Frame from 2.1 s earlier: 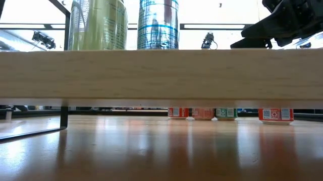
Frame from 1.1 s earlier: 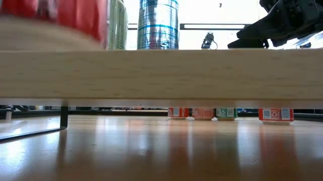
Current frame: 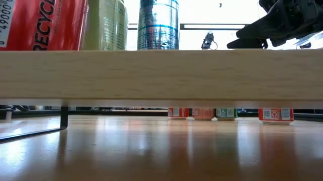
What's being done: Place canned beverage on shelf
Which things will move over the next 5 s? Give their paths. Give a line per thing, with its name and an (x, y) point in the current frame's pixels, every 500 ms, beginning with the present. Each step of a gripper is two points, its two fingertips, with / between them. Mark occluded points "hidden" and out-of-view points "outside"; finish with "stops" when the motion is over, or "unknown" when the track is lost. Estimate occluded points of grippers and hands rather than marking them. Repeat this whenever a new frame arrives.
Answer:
red cola can with barcode: (41, 25) (46, 25) (49, 25) (50, 25) stops
right gripper: (236, 34)/(227, 46) (236, 35)/(226, 46) (235, 35)/(226, 46) (235, 35)/(226, 46) (235, 35)/(226, 46) (235, 35)/(226, 46) (235, 35)/(226, 46) (234, 34)/(225, 46) (230, 32)/(224, 43) (225, 29)/(223, 41) (233, 40)/(233, 51)

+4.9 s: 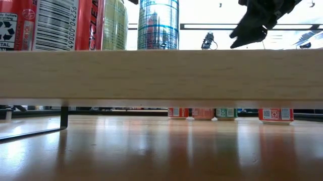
red soda can: (276, 96) (277, 96) (277, 96) (277, 90) (271, 63) (264, 35) (304, 28) (288, 31) (246, 32) (249, 32) (296, 36)
right gripper: (230, 36)/(231, 48) (248, 56)/(243, 64) (266, 76)/(255, 80) (280, 86)/(264, 87) (277, 58)/(259, 61) (274, 30)/(255, 34) (322, 23)/(290, 28) (300, 26)/(274, 31) (246, 28)/(239, 33) (254, 28)/(242, 33) (305, 32)/(286, 36)

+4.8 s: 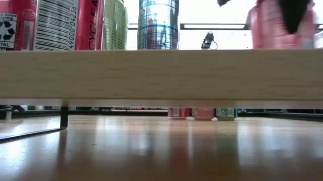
red soda can: (283, 36) (316, 36) (315, 36) (314, 36) (312, 37) stops
right gripper: (292, 34)/(270, 37) (322, 29)/(309, 34) (322, 26)/(298, 33) (322, 25)/(291, 33) (322, 26)/(286, 34) (322, 26)/(280, 34) (280, 30)/(264, 37) (250, 38)/(244, 44) (242, 58)/(235, 60) (240, 72)/(231, 73) (246, 80)/(228, 81)

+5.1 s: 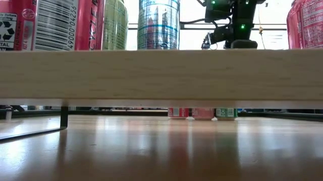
green soda can: (226, 101) (226, 101) (227, 101) hidden hidden (226, 46) (223, 15) (292, 13) hidden hidden hidden
right gripper: (247, 81)/(227, 82) (237, 90)/(219, 90) (229, 96)/(221, 96) (225, 80)/(218, 81) (225, 64)/(219, 66) (231, 46)/(223, 48) (230, 2)/(220, 8) outside outside outside outside

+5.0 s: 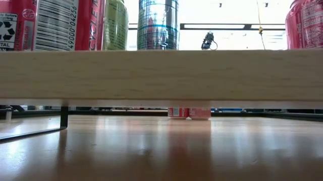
pink and white can: (200, 101) (200, 101) (200, 101) (200, 101) (200, 101) (200, 101) (200, 101) (200, 101) (201, 101) (201, 101) (206, 87)
right gripper: outside outside outside outside outside (189, 38)/(183, 40) (193, 54)/(185, 55) (198, 74)/(188, 75) (201, 88)/(191, 89) (202, 95)/(196, 96) (203, 80)/(199, 82)

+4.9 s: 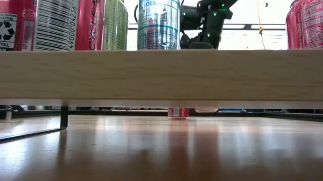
pink and white can: (205, 92) (208, 65) (223, 31) (229, 8) (229, 7) (269, 7) (286, 16) (284, 19) (283, 21) (283, 23) (284, 24)
right gripper: (203, 85)/(198, 86) (205, 60)/(202, 62) outside outside outside outside outside outside outside outside outside

